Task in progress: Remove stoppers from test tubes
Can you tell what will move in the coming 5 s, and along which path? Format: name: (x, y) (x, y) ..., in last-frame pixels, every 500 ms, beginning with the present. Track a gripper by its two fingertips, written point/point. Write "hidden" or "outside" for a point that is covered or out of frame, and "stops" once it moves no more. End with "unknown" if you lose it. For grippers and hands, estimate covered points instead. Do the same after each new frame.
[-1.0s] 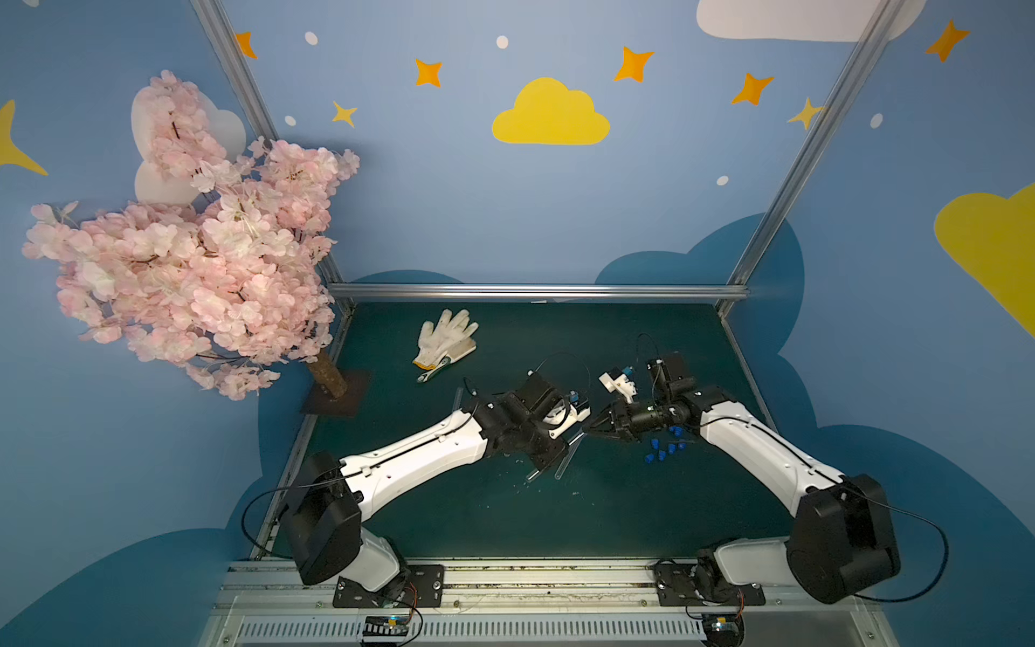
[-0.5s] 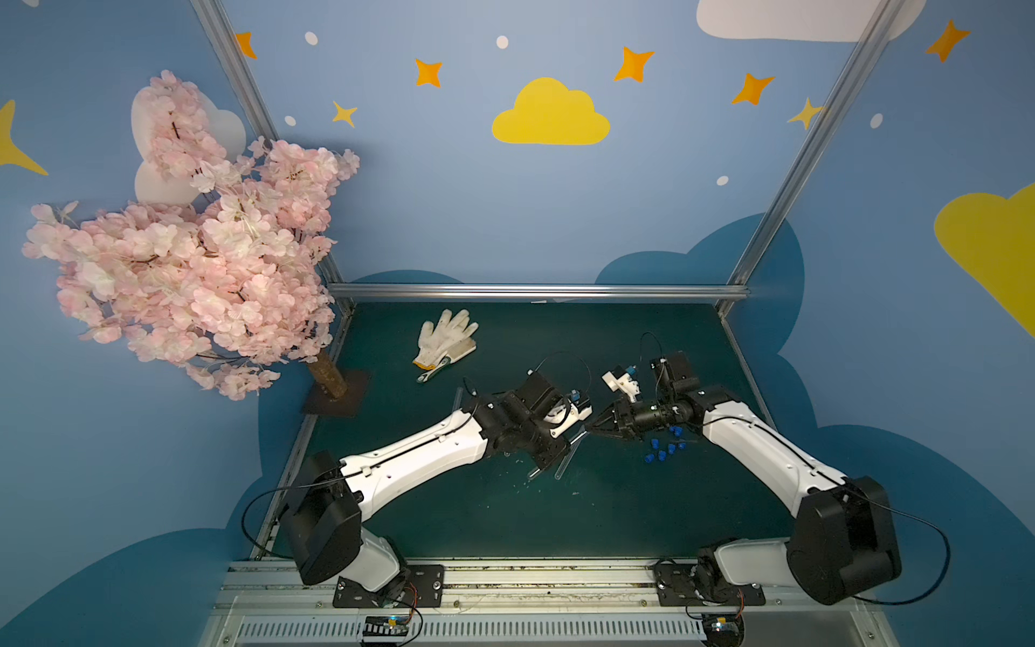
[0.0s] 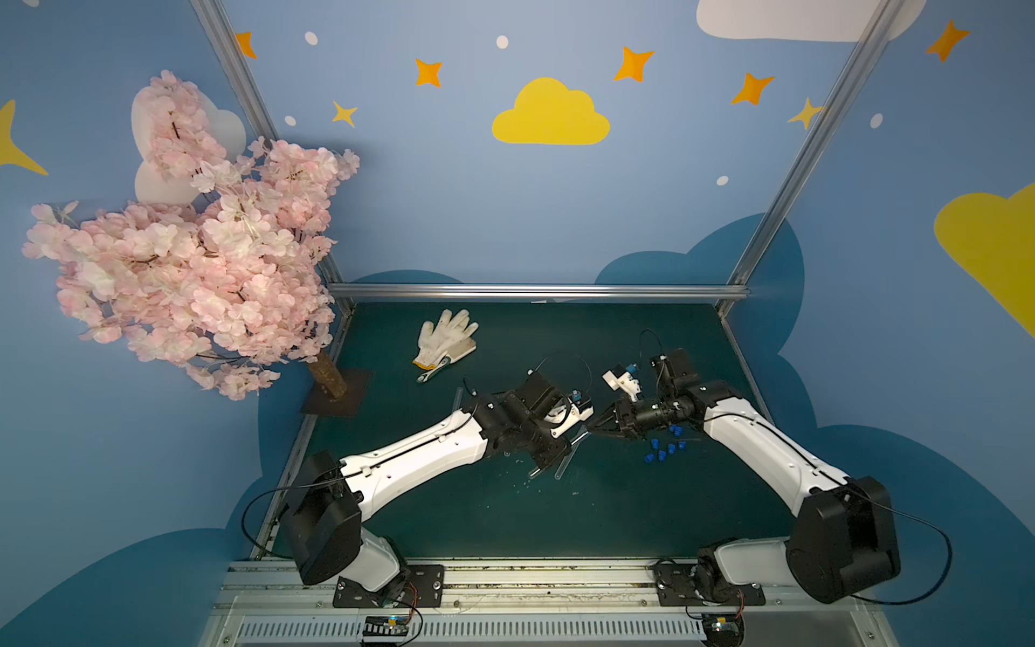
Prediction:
clear test tube: (558, 453) (551, 456) (543, 460) (534, 465) (528, 473) (521, 475) (498, 467) (456, 453) (437, 434) (433, 424) (430, 421)
small blue stopper: (587, 430) (593, 426) (604, 429) (622, 442) stops
left gripper: (563, 453)/(556, 446) (556, 457)/(549, 450) (548, 461)/(542, 454) (540, 464)/(534, 457) (533, 473)/(526, 467) (526, 475)/(519, 469) (503, 465)/(495, 462) (463, 448)/(453, 447) (443, 429)/(433, 429) (443, 415)/(429, 414) (445, 406)/(427, 404)
right gripper: (585, 425)/(589, 433) (591, 421)/(595, 429) (602, 425)/(606, 432) (621, 439)/(624, 445) (627, 446)/(633, 451) (627, 450)/(635, 455) (617, 442)/(626, 448) (598, 427)/(605, 433) (582, 425)/(590, 431) (585, 421)/(593, 427) (597, 409)/(606, 417)

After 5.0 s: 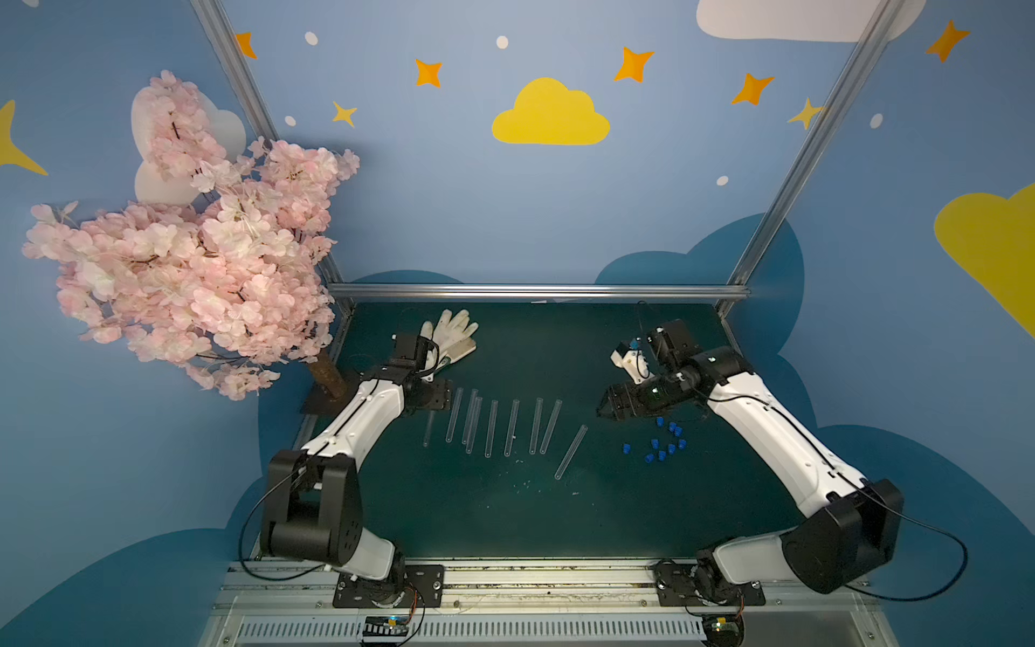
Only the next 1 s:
right gripper: (597, 409)/(606, 417) (623, 408)/(630, 420) (649, 407)/(654, 423)

